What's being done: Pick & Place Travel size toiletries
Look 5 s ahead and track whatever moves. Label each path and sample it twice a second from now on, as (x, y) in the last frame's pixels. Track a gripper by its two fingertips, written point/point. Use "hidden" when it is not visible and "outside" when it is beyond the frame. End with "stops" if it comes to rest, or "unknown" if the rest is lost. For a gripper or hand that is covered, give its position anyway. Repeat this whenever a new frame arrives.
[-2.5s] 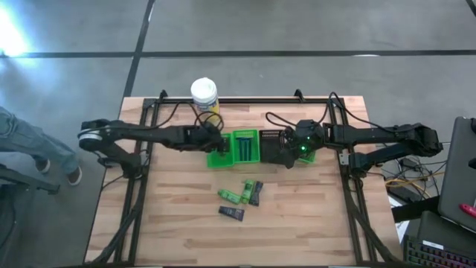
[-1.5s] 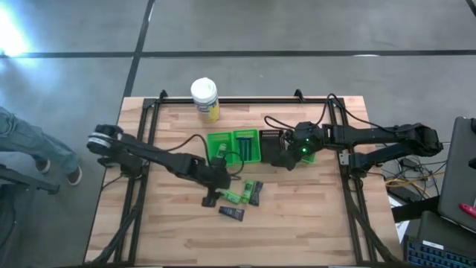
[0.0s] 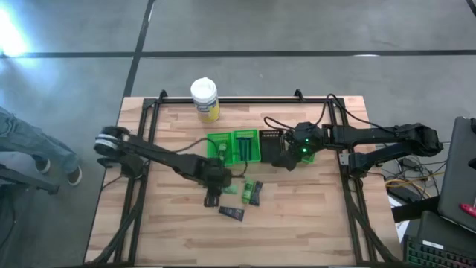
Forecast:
green toiletry tube: (226, 188) (218, 156) (218, 153) stops
robot's left gripper: (221, 184)/(221, 192) (218, 145)/(224, 148) (219, 143)/(226, 143) (219, 148)/(226, 149) (216, 150)/(225, 151) (225, 159)/(235, 163) (235, 173)/(246, 178) (243, 183)/(254, 188) (234, 183)/(244, 189) (237, 181)/(243, 185) (218, 137)/(225, 140)
robot's right gripper: (272, 165)/(278, 160) (272, 165)/(277, 158) (272, 162)/(277, 155) (273, 162)/(278, 155) (275, 164)/(281, 155) (276, 164)/(281, 155) (290, 165)/(296, 156) (294, 164)/(299, 155) stops

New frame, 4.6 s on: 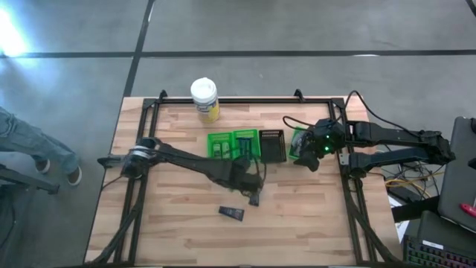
dark gray toiletry tube: (231, 213) (231, 213) (231, 213) (231, 213) (231, 213) (231, 213) (231, 213) (231, 213) (231, 213) (237, 199) (250, 167)
robot's left gripper: (236, 175)/(243, 180) (221, 135)/(228, 137) (219, 145)/(226, 146) (216, 142)/(225, 143) (227, 145)/(238, 152) (229, 202)/(226, 217) (225, 204)/(223, 218) (226, 203)/(224, 216) (223, 204)/(222, 214) (224, 204)/(223, 210) (241, 160)/(243, 167)
robot's right gripper: (294, 163)/(299, 154) (292, 161)/(297, 152) (290, 156)/(297, 147) (289, 154)/(296, 145) (289, 155)/(296, 146) (291, 160)/(297, 151) (291, 160)/(297, 151) (291, 159)/(297, 151) (288, 161)/(295, 152) (286, 163)/(293, 155) (278, 162)/(282, 157)

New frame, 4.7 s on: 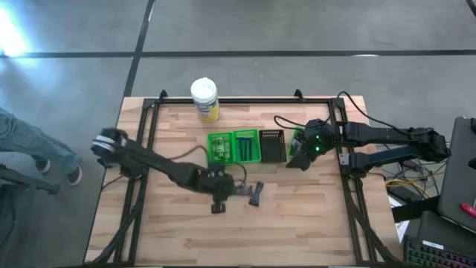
dark gray toiletry tube: (240, 190) (256, 152) (258, 152) (260, 152) (261, 153) (262, 152) (266, 148) hidden (273, 147) stops
robot's left gripper: (230, 188)/(230, 195) (247, 151)/(249, 157) (249, 150)/(251, 157) (251, 151)/(253, 158) (253, 151)/(254, 158) (253, 151)/(254, 158) (241, 146)/(247, 160) (233, 143)/(241, 155) (228, 143)/(236, 155) stops
robot's right gripper: (287, 167)/(292, 161) (272, 160)/(276, 156) (268, 155)/(272, 152) (268, 155)/(271, 154) (269, 152)/(270, 152) (269, 151)/(269, 151) (278, 142)/(278, 142) (278, 132)/(278, 132) (274, 133)/(274, 133) (275, 136)/(275, 136) (275, 138)/(275, 138)

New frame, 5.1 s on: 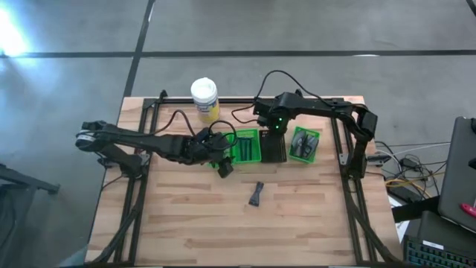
robot's left gripper: (227, 144)/(234, 156) (227, 143)/(234, 155) (227, 142)/(234, 154) (226, 142)/(234, 155) (227, 144)/(234, 156) (241, 161)/(246, 173) (254, 183)/(259, 195) (256, 192)/(260, 201) (257, 195)/(260, 200) (260, 193)/(260, 193) (258, 197)/(258, 197)
robot's right gripper: (274, 138)/(274, 138) (274, 138)/(274, 138) (273, 140)/(275, 136) (271, 139)/(275, 133) (273, 136)/(277, 128) (292, 155)/(297, 148) (305, 172)/(309, 167) (307, 174)/(311, 167) (306, 174)/(309, 169) stops

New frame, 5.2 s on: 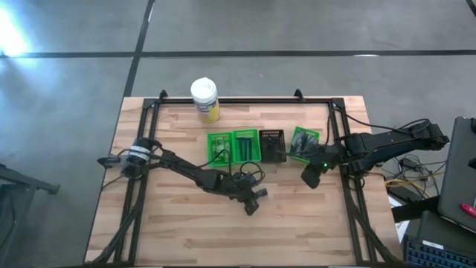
squeezed dark gray toiletry tube: (255, 195) (255, 196) (254, 196) (254, 197) (255, 196) (255, 195) (255, 194) (256, 188) (261, 192) (270, 205) (273, 211)
robot's left gripper: (258, 197)/(258, 197) (251, 196)/(252, 199) (236, 198)/(239, 209) (228, 198)/(231, 208) (218, 192)/(222, 203) (217, 192)/(220, 202) (213, 187)/(218, 196) (214, 179)/(219, 188) (230, 174)/(230, 185) (233, 191)/(231, 202) (252, 199)/(246, 205)
robot's right gripper: (303, 174)/(305, 171) (293, 183)/(294, 174) (275, 192)/(272, 178) (266, 199)/(262, 184) (264, 199)/(260, 186) (265, 198)/(262, 188) (264, 196)/(263, 191) (263, 186)/(262, 182) (263, 188)/(262, 185) (284, 200)/(281, 195) (285, 204)/(285, 190)

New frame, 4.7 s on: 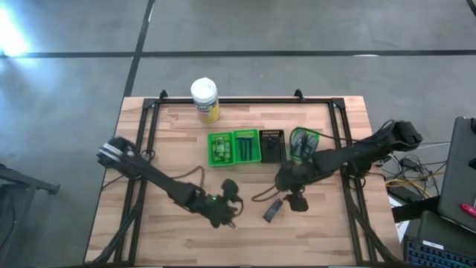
squeezed dark gray toiletry tube: (273, 211) (273, 211) (273, 211) (273, 211) (272, 210) (269, 197) (267, 165) (267, 168) (267, 166) (267, 163) (267, 160)
robot's left gripper: (242, 200)/(238, 209) (253, 201)/(248, 208) (242, 194)/(240, 205) (238, 193)/(237, 204) (238, 193)/(237, 204) (232, 188)/(232, 199) (224, 173)/(228, 183) (234, 166)/(239, 173) (244, 155)/(248, 157) (248, 156)/(253, 160) (250, 156)/(255, 160)
robot's right gripper: (283, 200)/(281, 189) (287, 210)/(287, 196) (287, 209)/(282, 198) (281, 216)/(274, 206) (275, 215)/(270, 207) (268, 204)/(268, 203) (262, 168)/(263, 167) (261, 173)/(262, 171) (262, 168)/(263, 167) (262, 166)/(263, 164) (261, 164)/(262, 162)

